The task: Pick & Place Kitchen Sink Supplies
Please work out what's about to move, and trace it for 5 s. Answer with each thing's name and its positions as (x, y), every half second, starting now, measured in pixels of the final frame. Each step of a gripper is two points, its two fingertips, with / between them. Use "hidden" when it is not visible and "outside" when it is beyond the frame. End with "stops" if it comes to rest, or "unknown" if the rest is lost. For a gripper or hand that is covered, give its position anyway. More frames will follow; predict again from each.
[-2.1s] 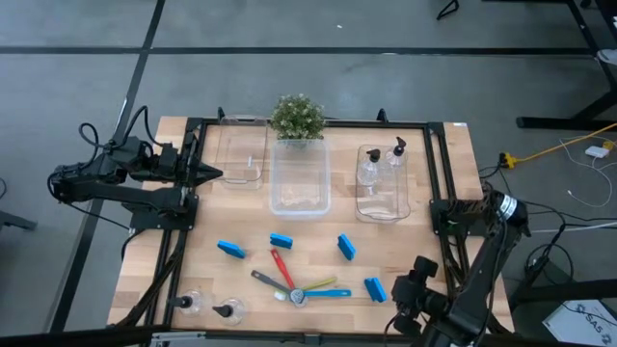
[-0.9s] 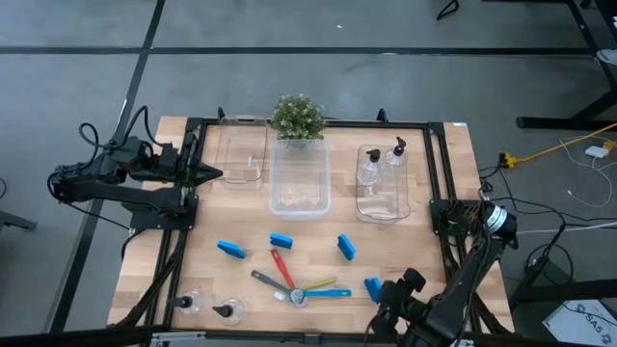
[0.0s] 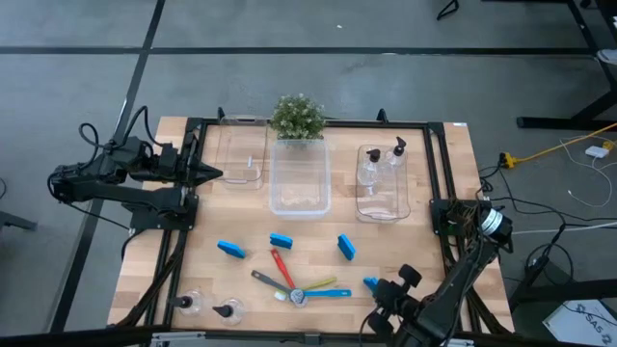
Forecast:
blue sponge: (375, 288) (377, 282) (370, 272) (347, 239) (324, 206) (301, 173) (302, 166) stops
robot's right gripper: (376, 289)/(377, 289) (376, 284)/(377, 283) (370, 271)/(371, 270) (351, 239)/(351, 238) (325, 205)/(325, 204) (303, 173)/(303, 173) (302, 167)/(302, 167) (303, 157)/(303, 157) stops

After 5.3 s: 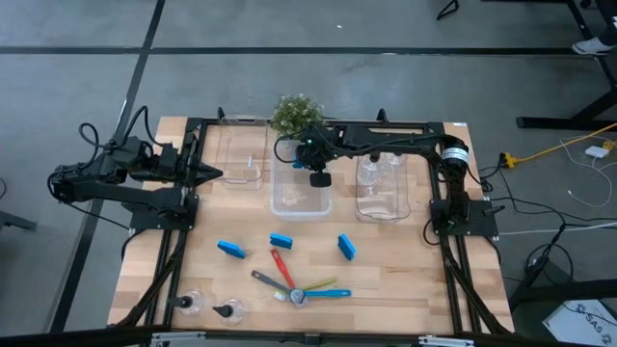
robot's right gripper: (304, 162)/(303, 158) (304, 162)/(303, 152) (303, 162)/(302, 151) (304, 165)/(303, 154) (311, 186)/(309, 174) (337, 231)/(333, 219) (358, 263)/(355, 250) (350, 259)/(354, 246) (347, 255)/(353, 243) (349, 259)/(356, 247) (352, 260)/(360, 251)

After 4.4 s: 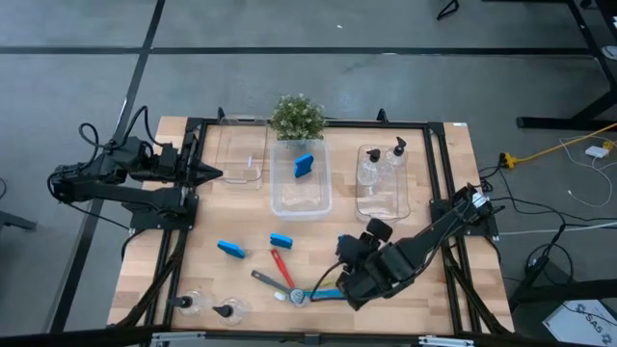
blue sponge: (346, 247) (346, 247) (346, 247) (346, 247) (346, 247) (337, 238) (329, 228) (313, 199) (303, 180) (297, 171) (295, 171)
robot's right gripper: (347, 255)/(354, 243) (354, 260)/(362, 250) (348, 259)/(356, 250) (345, 255)/(350, 247) (346, 252)/(347, 251) (346, 249)/(346, 249) (336, 229)/(336, 229) (320, 197)/(320, 197) (307, 172)/(307, 172) (299, 168)/(299, 168) (293, 166)/(293, 166)

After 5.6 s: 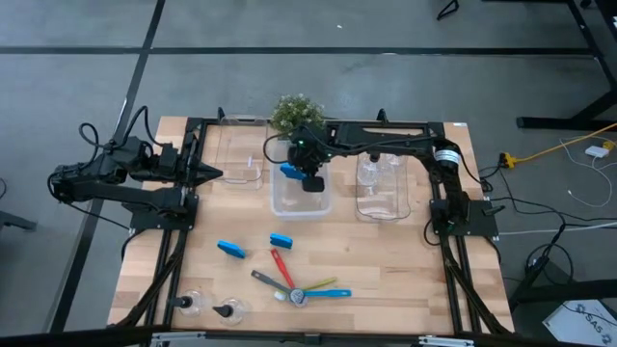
robot's right gripper: (296, 169)/(296, 169) (300, 175)/(300, 175) (299, 178)/(299, 178) (300, 181)/(299, 177) (302, 178)/(299, 170) (307, 174)/(303, 162) (315, 190)/(311, 177) (330, 226)/(324, 212) (338, 251)/(332, 236) (343, 270)/(339, 254) (321, 287)/(319, 269)

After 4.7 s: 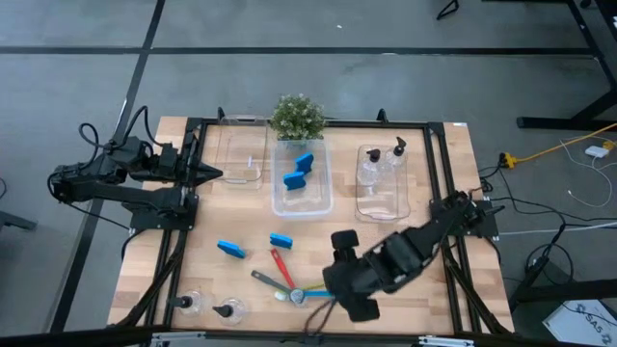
blue sponge: (281, 241) (281, 241) (281, 241) (281, 241) (281, 241) (281, 241) hidden hidden (293, 240) (294, 226) (297, 199)
robot's right gripper: (336, 286)/(332, 268) (305, 281)/(305, 265) (294, 260)/(296, 246) (287, 250)/(290, 236) (282, 246)/(285, 232) (282, 245)/(285, 233) (285, 243)/(286, 242) (292, 247)/(292, 246) (299, 242)/(299, 242) (303, 224)/(303, 223) (309, 195)/(309, 194)

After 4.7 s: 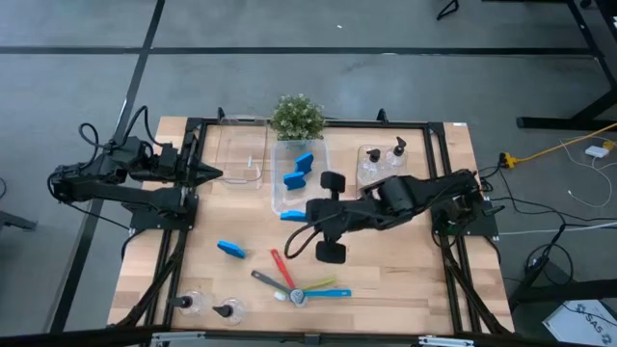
blue sponge: (294, 216) (300, 188) (304, 173) (304, 179) (304, 188) (304, 193) stops
robot's right gripper: (306, 215)/(306, 214) (314, 184)/(314, 183) (315, 169)/(315, 168) (309, 178)/(309, 177) (307, 185)/(307, 184) (306, 189)/(306, 189) (305, 189)/(305, 188) (307, 187)/(307, 185) (309, 191)/(308, 182) (310, 188)/(309, 179) (300, 195)/(298, 185)

